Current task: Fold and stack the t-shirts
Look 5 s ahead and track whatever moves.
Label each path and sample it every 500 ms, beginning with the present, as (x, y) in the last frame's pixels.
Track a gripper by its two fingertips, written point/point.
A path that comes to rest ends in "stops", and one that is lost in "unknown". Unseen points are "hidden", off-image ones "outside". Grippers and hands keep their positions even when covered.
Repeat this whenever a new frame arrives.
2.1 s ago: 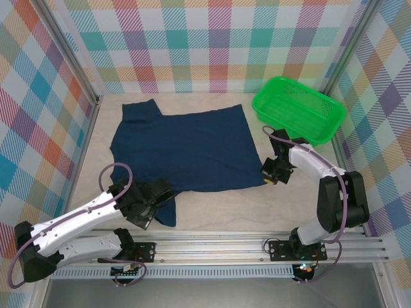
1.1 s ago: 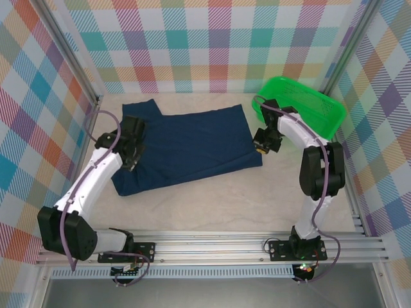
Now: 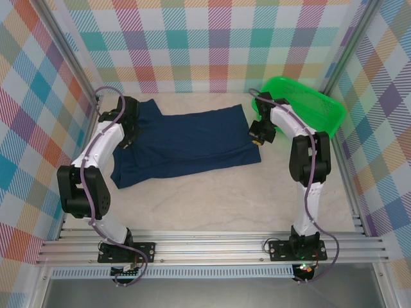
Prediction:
robot's left gripper: (127, 140)/(127, 140) (124, 141)/(124, 141) (125, 137)/(125, 137) (118, 149)/(128, 139) (121, 188)/(126, 177) (119, 183)/(120, 181) (110, 177)/(116, 171) (120, 184)/(128, 177) (118, 179)/(125, 175) (118, 175)/(118, 175) (114, 167)/(115, 167)
robot's right gripper: (257, 142)/(257, 143) (255, 140)/(255, 140) (250, 136)/(258, 139) (253, 151)/(263, 156) (251, 158)/(260, 163) (254, 160)/(259, 163) (256, 159)/(256, 159) stops

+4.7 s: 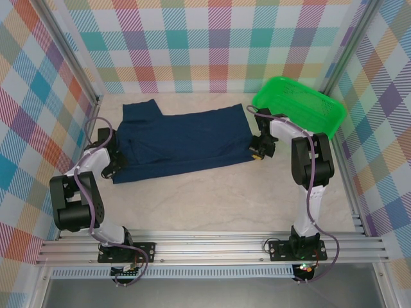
navy blue t-shirt: (182, 142) (182, 142) (183, 142) (186, 150) (192, 164) (194, 170) stops
robot's left gripper: (116, 169)/(116, 169) (112, 172)/(114, 171) (128, 178)/(130, 176) (125, 182)/(126, 181) (124, 198)/(126, 197) (124, 189)/(132, 184) (144, 192)/(149, 186) (147, 190)/(150, 184) (148, 185)/(152, 179) (145, 189)/(150, 183) (149, 186)/(149, 185)
robot's right gripper: (257, 157)/(257, 157) (256, 156)/(257, 157) (257, 157)/(257, 157) (262, 169)/(263, 169) (271, 198)/(271, 198) (272, 195)/(280, 201) (256, 177)/(263, 182) (249, 176)/(257, 180) (249, 176)/(256, 180) (249, 176)/(256, 180) (244, 171)/(251, 176)

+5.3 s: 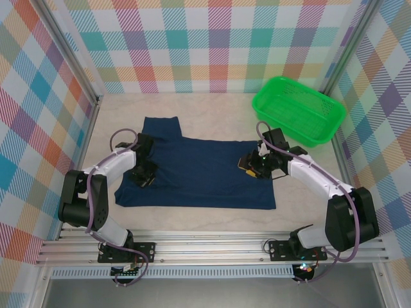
robot's left gripper: (150, 182)/(150, 182) (160, 166)/(160, 166) (172, 157)/(172, 157) (172, 158)/(183, 157) (141, 147)/(149, 144) (147, 154)/(154, 153) (148, 153)/(149, 153) (148, 151)/(148, 151) (149, 143)/(150, 143) (135, 144)/(145, 144) (139, 179)/(143, 177)
robot's right gripper: (240, 166)/(246, 171) (240, 166)/(246, 170) (241, 167)/(247, 171) (241, 167)/(247, 172) (229, 165)/(236, 169) (226, 162)/(232, 167) (225, 162)/(231, 166) (225, 162)/(231, 166) (225, 162)/(231, 166) (235, 165)/(243, 170) (258, 183)/(262, 187)

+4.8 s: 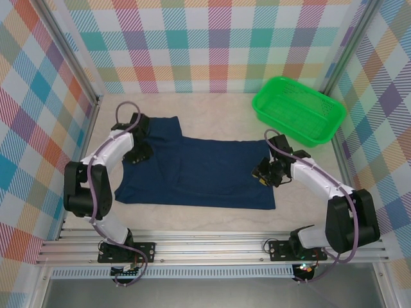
navy blue t-shirt: (195, 169) (195, 169) (195, 169) (192, 172) (190, 175) (189, 176) (189, 176) (189, 176) (189, 176) (189, 175) (189, 171)
robot's left gripper: (138, 161)/(143, 160) (136, 180)/(140, 178) (140, 177)/(144, 174) (139, 186)/(142, 184) (128, 185)/(135, 180) (129, 135)/(137, 128) (130, 122)/(138, 115) (136, 121)/(143, 115) (146, 120)/(150, 117) (148, 120)/(149, 119) (146, 100)/(146, 100)
robot's right gripper: (255, 175)/(260, 180) (265, 183)/(270, 188) (266, 178)/(271, 184) (265, 181)/(269, 186) (262, 182)/(269, 190) (255, 140)/(262, 145) (259, 144)/(265, 148) (261, 146)/(261, 146) (260, 146)/(260, 146) (259, 146)/(259, 146) (258, 138)/(258, 138)

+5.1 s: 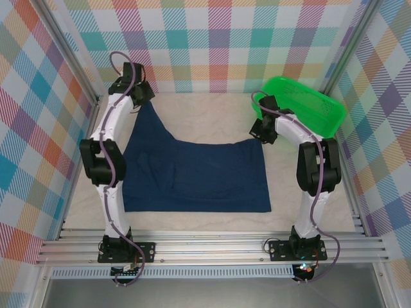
navy blue t-shirt: (189, 171) (190, 177) (190, 185) stops
robot's left gripper: (144, 96)/(144, 96) (132, 133)/(132, 133) (112, 176)/(113, 176) (108, 181)/(108, 181) (111, 196)/(111, 196) (109, 195)/(109, 195) (115, 190)/(115, 190) (117, 196)/(123, 191) (113, 159)/(120, 151) (119, 158)/(123, 154) (119, 159)/(119, 159)
robot's right gripper: (258, 137)/(258, 137) (261, 150)/(261, 151) (266, 172)/(266, 172) (269, 173)/(269, 173) (270, 184)/(270, 184) (269, 178)/(270, 178) (270, 181)/(270, 181) (268, 181)/(273, 183) (259, 162)/(265, 166) (251, 162)/(257, 166) (255, 163)/(260, 165)

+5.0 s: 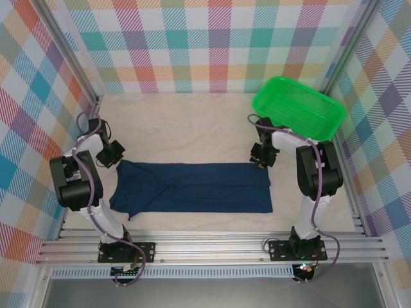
robot's left gripper: (119, 159)/(119, 159) (112, 165)/(116, 162) (123, 185)/(127, 181) (128, 187)/(131, 184) (130, 180)/(131, 180) (129, 179)/(129, 179) (127, 186)/(127, 186) (128, 188)/(128, 188) (127, 181)/(127, 181) (126, 169)/(126, 168) (126, 175)/(126, 175)
robot's right gripper: (255, 163)/(260, 165) (255, 161)/(261, 165) (242, 155)/(250, 158) (228, 157)/(236, 160) (227, 158)/(235, 162) (227, 159)/(234, 162) (226, 163)/(233, 166) (226, 165)/(232, 168) stops

